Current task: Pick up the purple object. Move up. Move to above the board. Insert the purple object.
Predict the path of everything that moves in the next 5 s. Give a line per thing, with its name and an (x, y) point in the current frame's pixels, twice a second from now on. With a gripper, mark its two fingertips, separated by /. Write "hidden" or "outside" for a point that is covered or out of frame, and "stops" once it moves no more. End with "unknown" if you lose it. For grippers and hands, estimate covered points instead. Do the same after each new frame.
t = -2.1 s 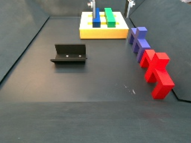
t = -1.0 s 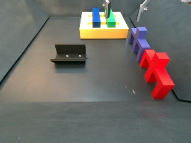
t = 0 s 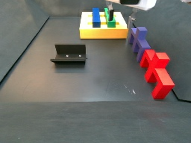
purple three-legged block: (139, 43) (139, 43) (139, 43) (139, 43) (139, 43) (139, 43) (139, 42) (139, 42) (138, 41) (140, 36) (146, 24)
gripper: (110, 20)/(128, 27) (117, 15)/(130, 23) (127, 15)/(136, 23) (138, 21)/(145, 29) (137, 25)/(143, 33) (138, 28)/(143, 37) (139, 31)/(142, 35) (139, 30)/(142, 34) (139, 30)/(141, 34) (139, 29)/(142, 33) (143, 15)/(146, 18)

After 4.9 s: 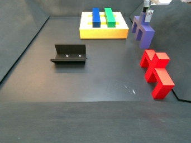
purple three-legged block: (143, 30) (152, 7) (156, 1) hidden hidden hidden hidden hidden hidden (103, 1) (103, 3)
gripper: (143, 17)/(146, 21) outside outside outside outside outside outside outside outside outside outside

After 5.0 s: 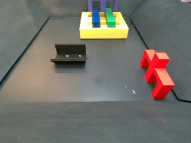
purple three-legged block: (103, 3) (104, 2) (103, 3) (103, 3) (103, 4) (103, 5) (103, 6) (102, 6) (102, 7) stops

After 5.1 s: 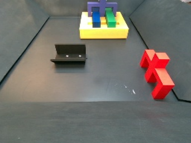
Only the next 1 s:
purple three-legged block: (102, 8) (103, 9) (103, 12)
gripper: outside (100, 1)/(106, 1) (99, 4)/(105, 4)

